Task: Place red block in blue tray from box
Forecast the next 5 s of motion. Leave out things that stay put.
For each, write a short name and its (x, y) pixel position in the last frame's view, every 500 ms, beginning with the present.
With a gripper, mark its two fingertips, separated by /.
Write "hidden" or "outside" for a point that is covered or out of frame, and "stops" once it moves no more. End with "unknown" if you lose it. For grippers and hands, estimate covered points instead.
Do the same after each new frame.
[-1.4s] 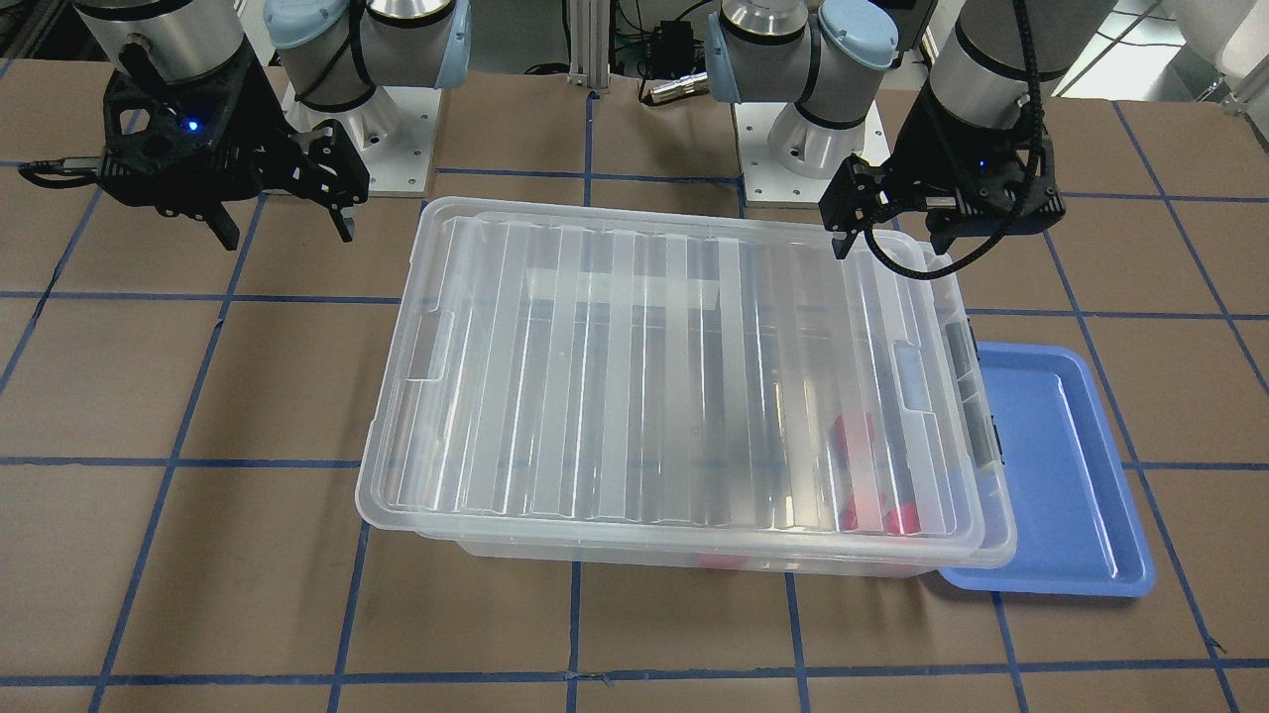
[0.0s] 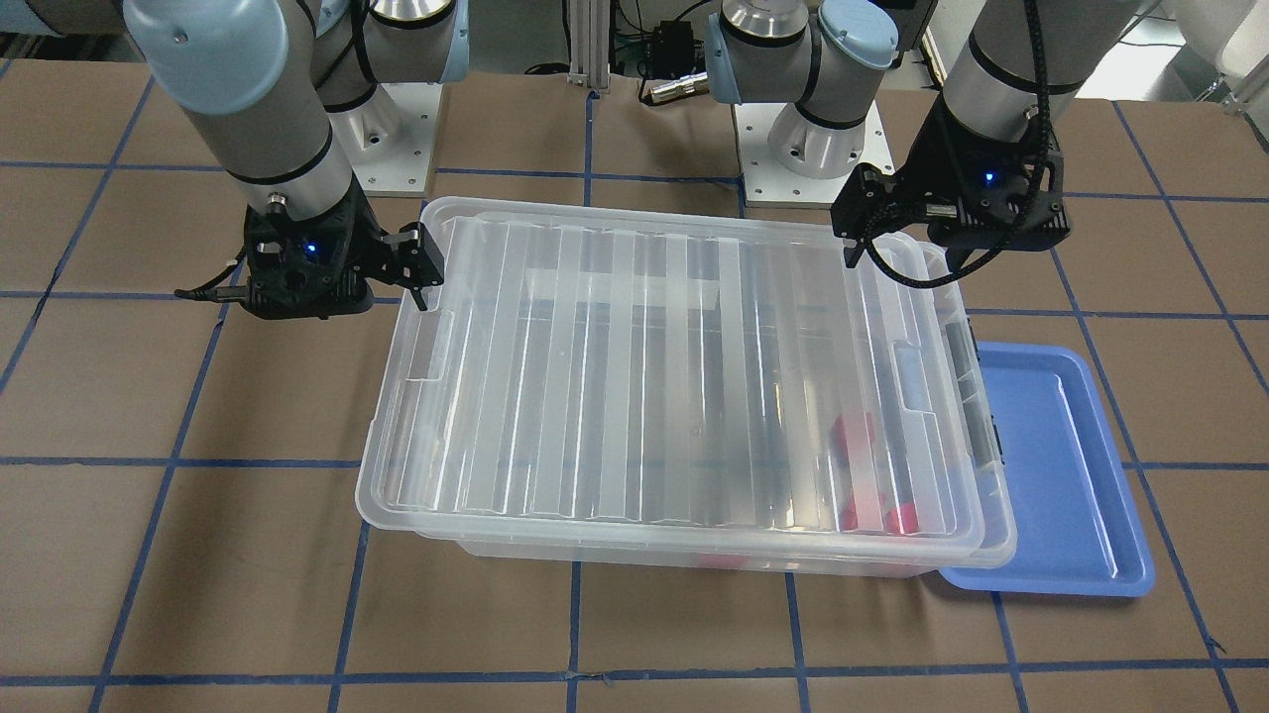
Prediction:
clear plastic box lid: (670, 368) (655, 368) (640, 367) (609, 365) (561, 363) (513, 361) (487, 360) (470, 358) stops
robot's left gripper: (944, 266)/(851, 262) (940, 266)/(849, 261) (938, 269)/(847, 265) (936, 269)/(845, 264) (936, 272)/(846, 268) (957, 292)/(869, 289) (961, 340)/(876, 330) (941, 374)/(862, 365) (917, 386)/(850, 378) (902, 400)/(839, 393) (884, 409)/(824, 403)
robot's right gripper: (416, 298)/(327, 305) (430, 330)/(347, 338) (402, 338)/(316, 343) (352, 341)/(261, 341) (297, 340)/(203, 337) (253, 340)/(156, 336) (215, 338)/(118, 331) (214, 335)/(115, 327) (240, 280)/(138, 276) (317, 214)/(213, 210) (342, 217)/(237, 214)

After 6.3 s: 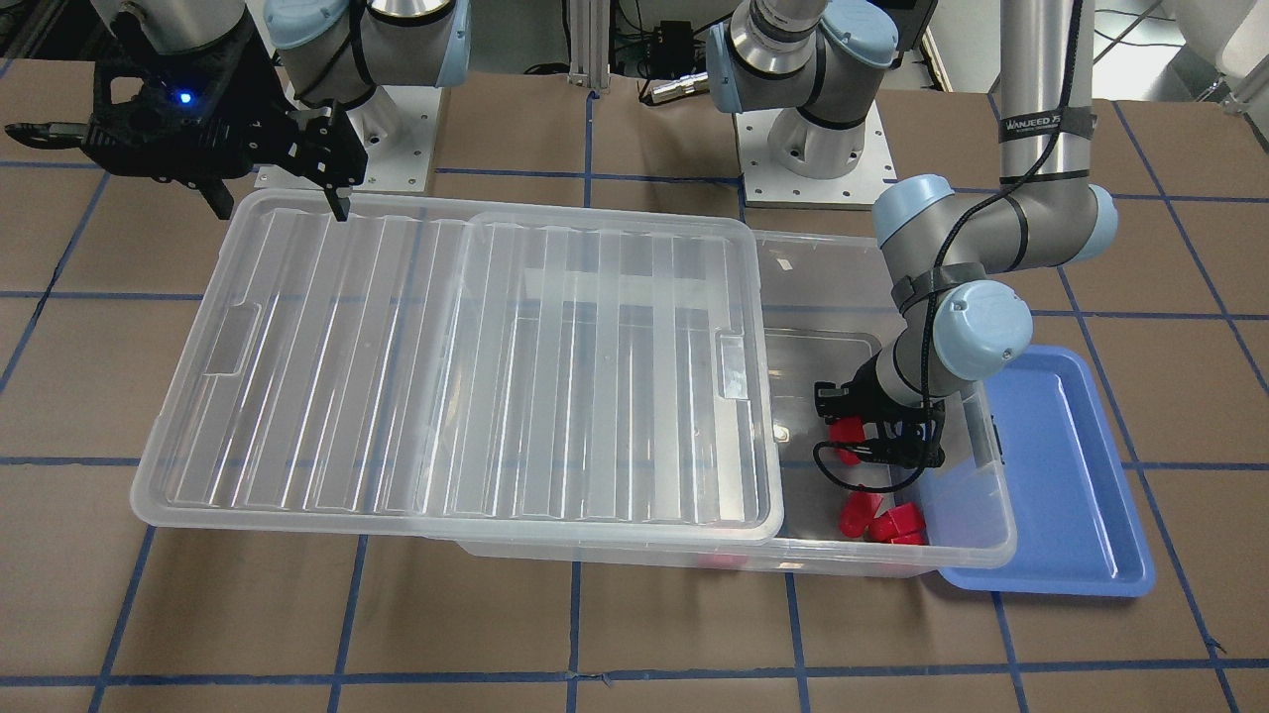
clear plastic box lid: (470, 358) (470, 358) (470, 358) (470, 358) (470, 358) (470, 358) (470, 358) (470, 358) (470, 358) (506, 360) (560, 362)
red block: (847, 436) (874, 426) (900, 417) (964, 413) (1063, 415) (1097, 435) (1078, 466) (1063, 469) (1048, 472) (1040, 475) (1035, 477)
robot's left gripper: (856, 419)/(823, 416) (860, 423)/(836, 422) (888, 404)/(861, 403) (957, 384)/(928, 384) (1070, 389)/(1041, 390) (1109, 410)/(1083, 408) (1069, 447)/(1046, 445) (1045, 452)/(1023, 451) (1039, 450)/(1019, 449) stops
robot's right gripper: (339, 214)/(233, 212) (339, 214)/(233, 211) (339, 213)/(233, 210) (340, 211)/(235, 209) (338, 213)/(232, 211) (256, 231)/(146, 237) (172, 277)/(75, 284) (179, 302)/(89, 309) (195, 307)/(109, 314) (221, 314)/(136, 321) (280, 320)/(196, 325)

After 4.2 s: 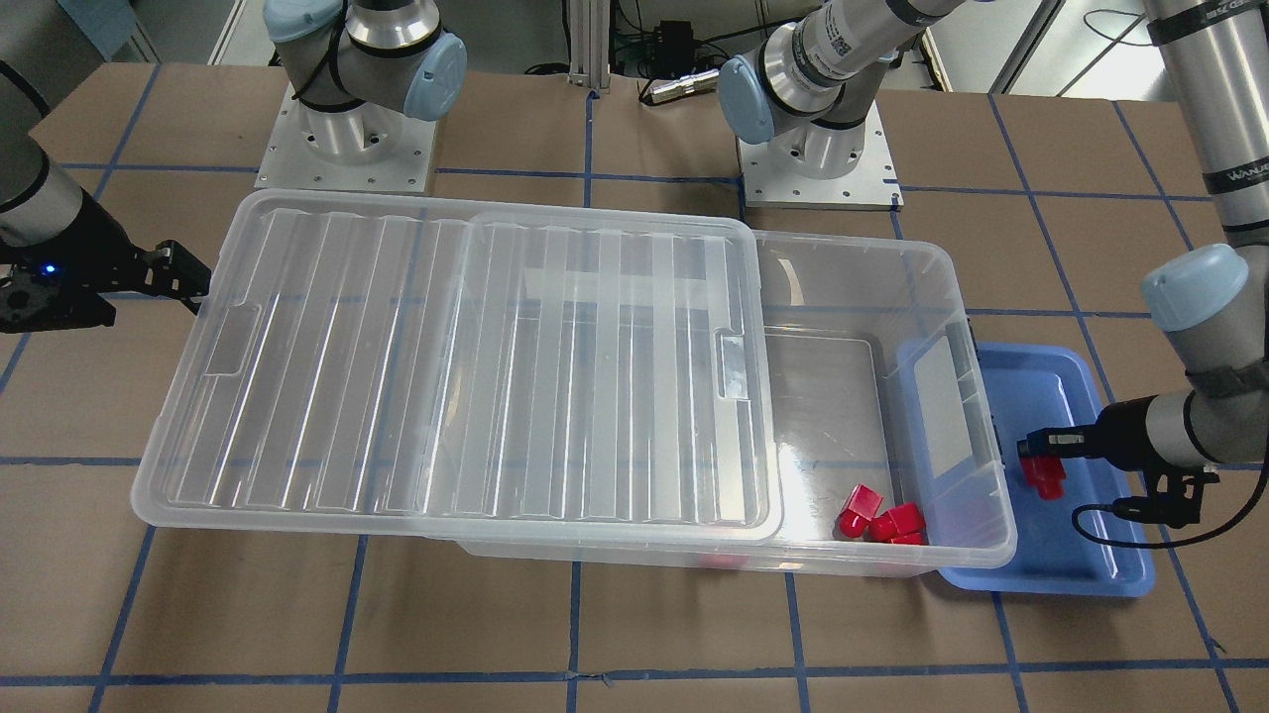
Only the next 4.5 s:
clear plastic box lid: (470, 358) (525, 361) (574, 363) (615, 366) (655, 368) (665, 368) stops
robot's left gripper: (1037, 450)/(1017, 450) (1034, 452)/(1014, 452) (1030, 452)/(1009, 451) (1062, 448)/(1006, 447) (1120, 435)/(1055, 432) (1138, 394)/(1053, 391) (1030, 321)/(931, 315) (958, 282)/(865, 278) (925, 263)/(831, 257) (942, 261)/(847, 255)
robot's right gripper: (201, 310)/(115, 317) (240, 316)/(155, 323) (300, 322)/(217, 326) (348, 325)/(265, 327) (376, 323)/(293, 327) (387, 323)/(305, 328) (369, 305)/(280, 310) (385, 219)/(285, 223) (386, 211)/(284, 214) (374, 227)/(269, 227)

